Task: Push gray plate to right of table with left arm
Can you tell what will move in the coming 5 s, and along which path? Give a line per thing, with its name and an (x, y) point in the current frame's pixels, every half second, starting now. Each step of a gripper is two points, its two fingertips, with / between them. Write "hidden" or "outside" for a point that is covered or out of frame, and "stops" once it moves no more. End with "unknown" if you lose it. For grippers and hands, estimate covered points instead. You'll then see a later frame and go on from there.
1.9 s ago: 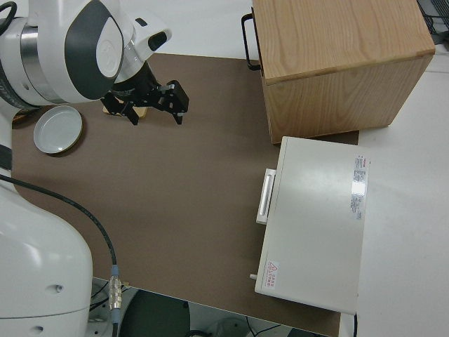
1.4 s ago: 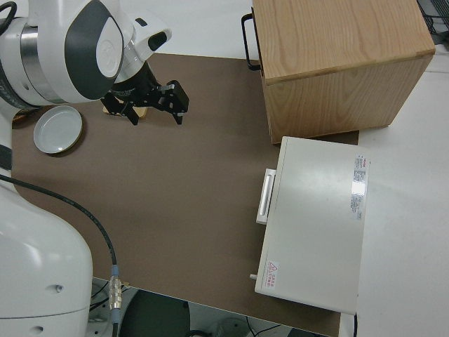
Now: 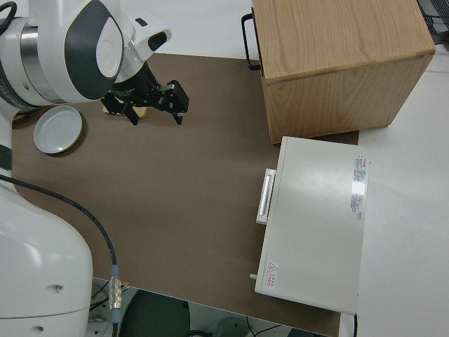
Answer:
gray plate: (58, 129) (58, 129) (58, 129) (58, 129) (58, 129) (58, 129) (58, 129) (58, 130) (60, 133) (65, 138) (84, 147)
left gripper: outside outside outside outside (29, 136)/(7, 143) (34, 140)/(14, 147) (39, 143)/(21, 151) (43, 146)/(28, 153) (43, 148)/(34, 152) (46, 151)/(42, 153) (65, 161)/(61, 164)

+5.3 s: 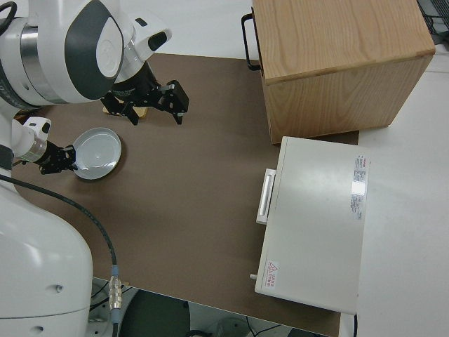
gray plate: (96, 153) (118, 164) (139, 174) (160, 184) (168, 186) (176, 188) (182, 189) stops
left gripper: (77, 168)/(74, 171) (99, 180)/(96, 182) (121, 191)/(118, 194) (142, 202)/(138, 205) (151, 203)/(142, 210) (160, 204)/(146, 215) (165, 203)/(146, 217) (158, 197)/(135, 213) (147, 189)/(118, 205) (99, 167)/(64, 175) outside

